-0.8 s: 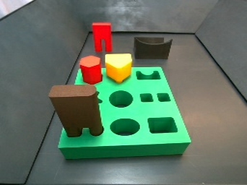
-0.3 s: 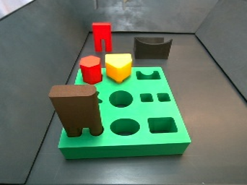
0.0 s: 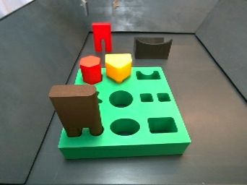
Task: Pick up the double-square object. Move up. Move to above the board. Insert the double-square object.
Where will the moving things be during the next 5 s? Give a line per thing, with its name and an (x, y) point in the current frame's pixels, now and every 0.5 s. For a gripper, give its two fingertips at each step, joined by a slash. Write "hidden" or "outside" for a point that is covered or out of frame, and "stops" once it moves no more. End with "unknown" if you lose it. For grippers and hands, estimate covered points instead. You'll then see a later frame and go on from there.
red double-square peg: (102, 37) (102, 37) (102, 37) (100, 37) (98, 35) (97, 28) (95, 20) (92, 9) (90, 2) hidden hidden
gripper: (113, 16)/(90, 16) (112, 24)/(89, 24) (112, 36)/(90, 36) (104, 36)/(94, 36) (104, 36)/(95, 36) (105, 31)/(95, 31) (103, 21)/(93, 21) (98, 5)/(87, 5) outside outside outside

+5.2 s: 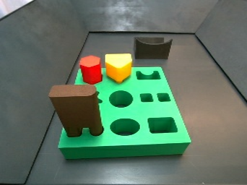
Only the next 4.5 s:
red double-square peg: hidden hidden hidden hidden (134, 16) (149, 43) (161, 59) (159, 73) stops
gripper: outside outside outside outside (146, 17)/(123, 18) (160, 46)/(139, 47) (171, 58)/(152, 59) (168, 74)/(150, 75) (166, 75)/(149, 76) (168, 73)/(151, 74)

